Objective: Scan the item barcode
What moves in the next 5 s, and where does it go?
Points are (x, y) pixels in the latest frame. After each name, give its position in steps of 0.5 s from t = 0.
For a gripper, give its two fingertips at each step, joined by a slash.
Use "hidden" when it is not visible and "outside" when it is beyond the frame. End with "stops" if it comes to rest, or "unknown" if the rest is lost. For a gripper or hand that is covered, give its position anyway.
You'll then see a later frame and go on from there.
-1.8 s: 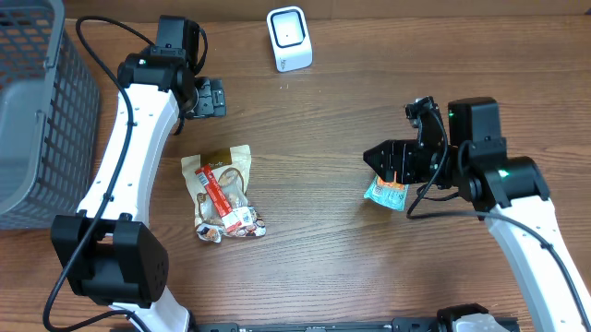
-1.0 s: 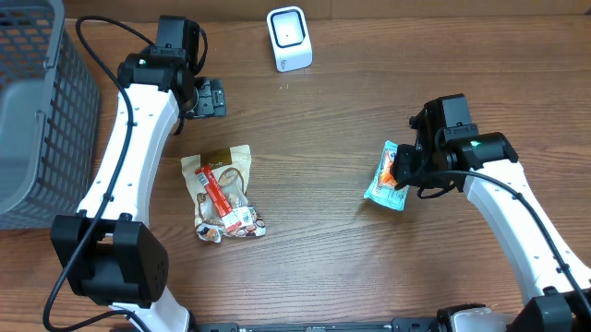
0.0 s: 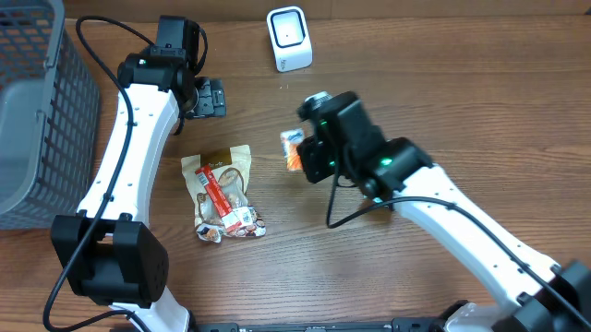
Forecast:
small orange packet: (294, 149) (282, 163) (276, 175) (281, 176) (283, 176) (283, 176) hidden hidden hidden (297, 187) hidden
robot's right gripper: (302, 151)/(303, 150) (290, 164)/(290, 164) (281, 177)/(285, 175) (269, 153)/(286, 146) (263, 172)/(277, 167) (270, 177)/(284, 173) (276, 180)/(289, 175) (292, 186)/(304, 181) (299, 189)/(311, 182) (297, 187)/(311, 180) (294, 189)/(308, 182)

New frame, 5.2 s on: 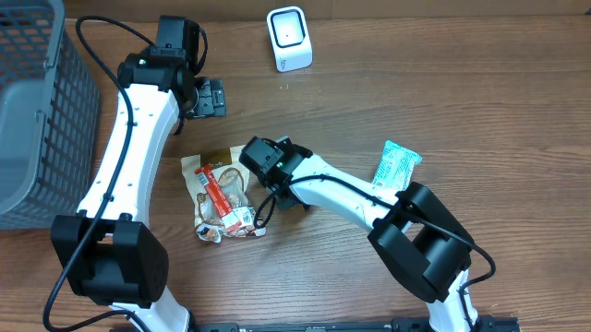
small orange packet: hidden hidden (295, 160) (279, 166) (266, 182) stops
robot's right gripper: (294, 192)/(308, 184) (310, 186)/(311, 186) (291, 161)/(291, 161) (275, 172)/(275, 172) (262, 183)/(262, 183) (259, 184)/(265, 184) (251, 184)/(277, 185) (271, 150)/(308, 154) (346, 139)/(391, 150) (384, 149)/(429, 167) (379, 158)/(423, 175)

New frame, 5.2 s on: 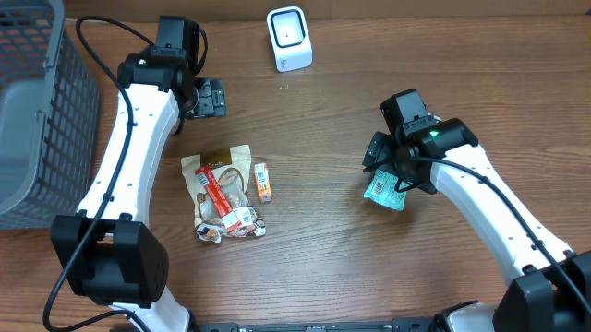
teal flat packet: (392, 175) (393, 176) (393, 176) (392, 169) (356, 155) (325, 158) (310, 166) (299, 173) stops
robot's right gripper: (376, 159)/(419, 177) (375, 161)/(413, 177) (383, 168)/(406, 176) (382, 160)/(405, 168) (340, 149)/(364, 153) (312, 153)/(337, 153) (296, 165)/(323, 164) (290, 171)/(323, 169) (298, 177)/(312, 177) (292, 187)/(305, 189) (283, 175)/(299, 176)

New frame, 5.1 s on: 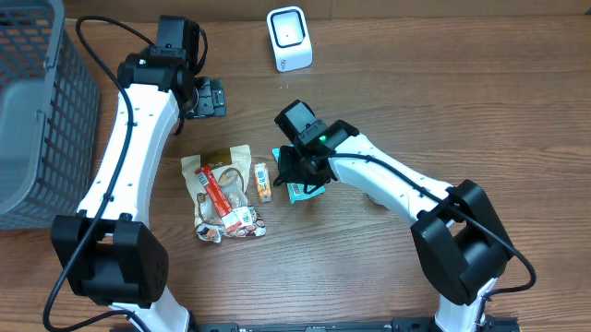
robot's right gripper: (284, 175)/(299, 177) (291, 189)/(305, 190) (298, 185)/(323, 187) (360, 134)/(406, 149) (381, 148)/(422, 172) (372, 162)/(406, 190) (366, 170)/(397, 199) (368, 178)/(396, 199) (367, 178)/(402, 199) (371, 184)/(399, 200) (371, 177)/(397, 195)

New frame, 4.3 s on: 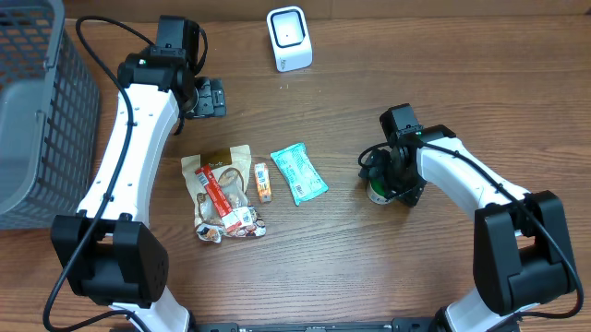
white jar with green lid: (385, 184) (383, 183) (381, 181) (380, 180) (380, 180) (380, 181) (371, 181) (356, 182) (341, 181) (329, 176) (325, 173)
robot's right gripper: (368, 179)/(399, 197) (372, 180)/(399, 197) (366, 173)/(392, 191) (367, 173)/(394, 191) (368, 176)/(395, 192) (367, 175)/(397, 193) (369, 176)/(393, 191) (353, 175)/(374, 193) (325, 167)/(341, 190) (316, 164)/(328, 189) (312, 160)/(322, 186)

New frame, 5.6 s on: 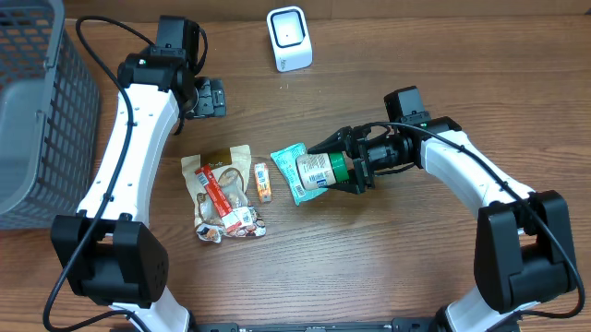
white jar with green lid: (322, 170) (321, 167) (321, 167) (326, 164) (336, 151) (322, 87) (312, 36) (287, 27) (276, 17) (279, 14) (285, 18)
robot's right gripper: (311, 157)/(319, 184) (310, 154)/(318, 181) (310, 153)/(318, 181) (316, 153)/(328, 177) (324, 139)/(339, 158) (307, 74)/(329, 91) (296, 31)/(325, 38) (272, 35)/(298, 32) (260, 25)/(284, 17) (273, 9)/(298, 2) (277, 22)/(300, 15)

